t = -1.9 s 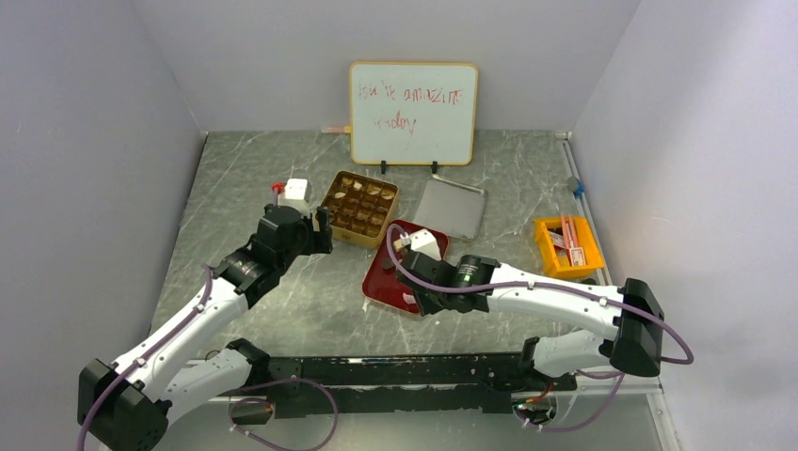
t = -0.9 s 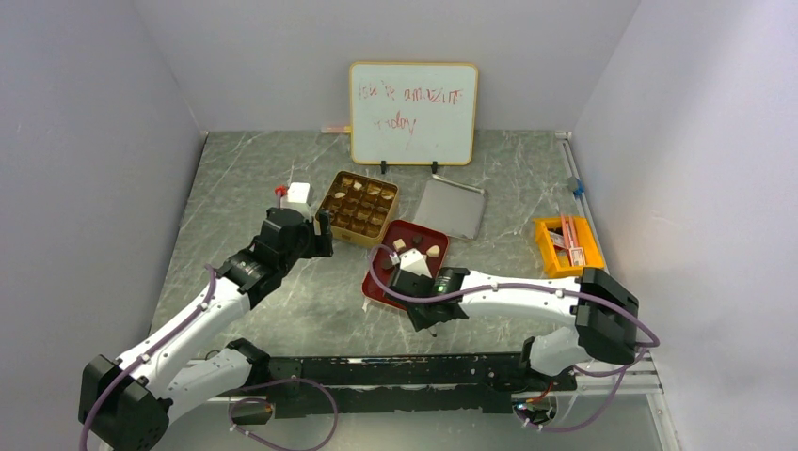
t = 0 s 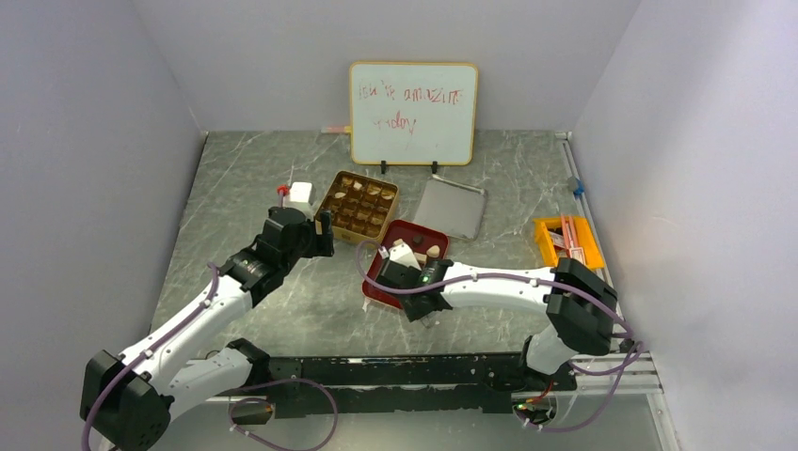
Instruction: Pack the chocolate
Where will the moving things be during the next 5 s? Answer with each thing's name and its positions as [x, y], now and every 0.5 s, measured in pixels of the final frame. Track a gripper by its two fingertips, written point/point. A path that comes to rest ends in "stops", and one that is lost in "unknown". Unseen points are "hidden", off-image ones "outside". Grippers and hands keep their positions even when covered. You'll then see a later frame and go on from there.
pink-tipped tongs: [405, 285] [403, 278] [384, 250] [364, 219] [359, 209] stops
robot's right gripper: [414, 309]/[423, 304] [411, 298]/[420, 293] [389, 262]/[398, 258] [366, 213]/[374, 210] [353, 207]/[361, 204] [359, 204]/[367, 200] stops

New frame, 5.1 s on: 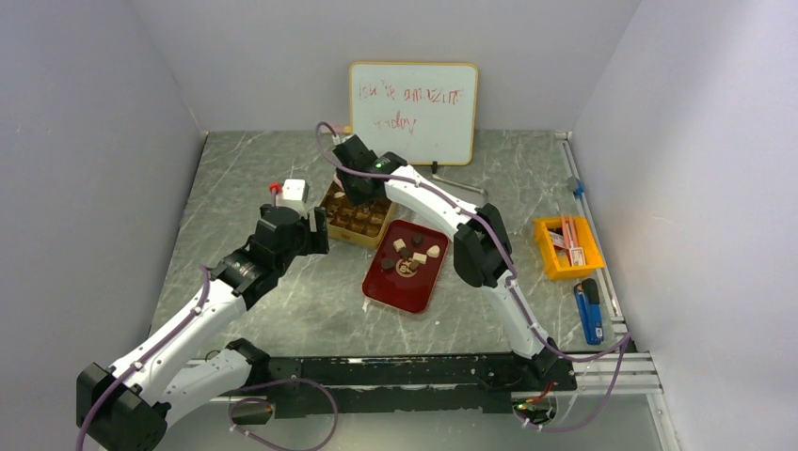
pink-tipped tongs: [358, 203] [358, 204] [359, 202] [359, 202] [363, 201] [377, 220] [397, 253] [405, 279] [404, 288] stops
robot's left gripper: [293, 228]/[325, 229] [293, 228]/[325, 229] [293, 228]/[326, 229] [294, 228]/[326, 229] [294, 228]/[326, 229] [295, 228]/[327, 229] [305, 231]/[336, 233] [311, 231]/[341, 234] stops
robot's right gripper: [355, 201]/[365, 197] [358, 206]/[367, 202] [359, 200]/[368, 196] [358, 200]/[368, 196] [360, 197]/[366, 195] [382, 197]/[387, 195] [402, 257]/[408, 254] [413, 294]/[419, 291] [414, 309]/[420, 306] [411, 315]/[419, 311] [406, 315]/[417, 309]

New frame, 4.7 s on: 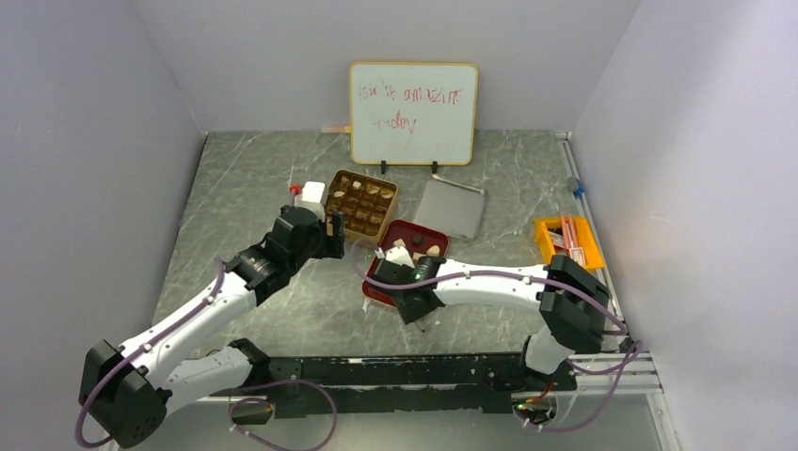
pink-tipped tongs: [401, 293] [399, 291] [399, 283] [398, 276] [396, 264] [394, 251] [392, 230] [390, 221] stops
robot's right gripper: [410, 315]/[418, 311] [406, 314]/[417, 308] [406, 308]/[417, 303] [404, 300]/[413, 296] [405, 295]/[412, 292] [396, 272]/[404, 269] [403, 235]/[410, 233] [393, 233]/[400, 230] stops

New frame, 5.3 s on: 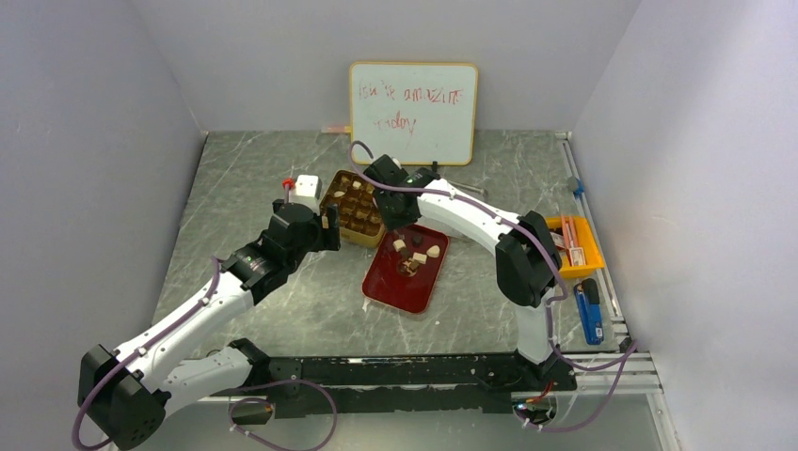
pink-tipped tongs: [390, 214] [388, 210] [388, 209] [388, 209] [395, 208] [410, 252] [413, 261] [407, 259] [407, 256] [396, 242] [384, 227]
robot's right gripper: [392, 227]/[401, 224] [390, 222]/[399, 219] [390, 222]/[400, 219] [390, 221]/[400, 218] [397, 217]/[407, 214] [415, 264]/[425, 260] [417, 274]/[427, 271] [411, 272]/[422, 268] [412, 268]/[420, 265] [408, 258]/[416, 255] [389, 226]/[397, 224]

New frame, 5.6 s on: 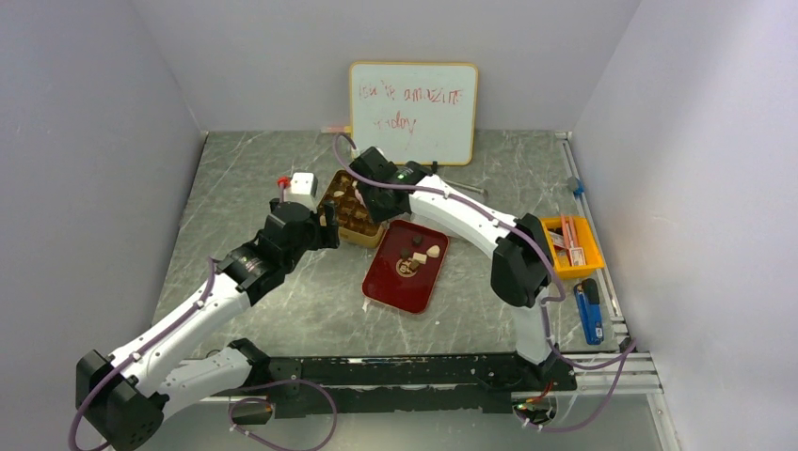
pink-tipped tongs: [372, 211] [371, 210] [377, 217] [396, 237] [412, 256] [417, 271] [417, 273] [417, 271] [412, 268] [400, 254] [387, 237]
robot's right gripper: [377, 218]/[385, 215] [377, 217]/[386, 214] [377, 215]/[388, 211] [396, 224]/[404, 221] [417, 272]/[427, 269] [420, 282]/[431, 279] [421, 284]/[429, 282] [423, 284]/[432, 281] [416, 282]/[426, 279] [414, 281]/[421, 278] [397, 256]/[405, 253]

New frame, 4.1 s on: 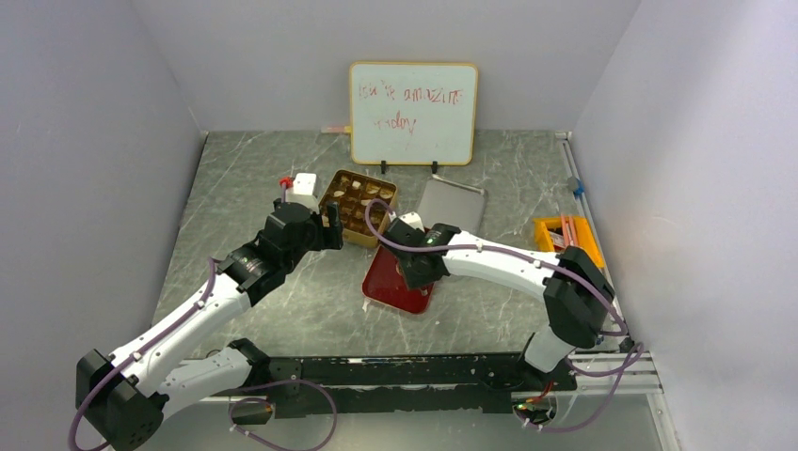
pink-tipped tongs: [410, 268] [397, 251] [384, 234] [372, 221] [362, 212] [362, 212] [365, 210] [371, 207] [399, 225] [427, 251] [428, 262]
robot's left gripper: [309, 222]/[341, 224] [309, 222]/[341, 224] [302, 219]/[335, 220] [297, 215]/[330, 216] [294, 215]/[328, 217] [294, 215]/[328, 217] [294, 215]/[328, 217] [295, 216]/[329, 217] [300, 219]/[333, 221] stops
robot's right gripper: [414, 282]/[424, 279] [412, 279]/[420, 276] [391, 249]/[399, 246] [367, 218]/[374, 215] [362, 215]/[369, 212] [363, 215]/[370, 212] [364, 218]/[373, 214] [372, 211]/[381, 208] [411, 227]/[421, 224] [433, 263]/[442, 260] [433, 271]/[443, 267]

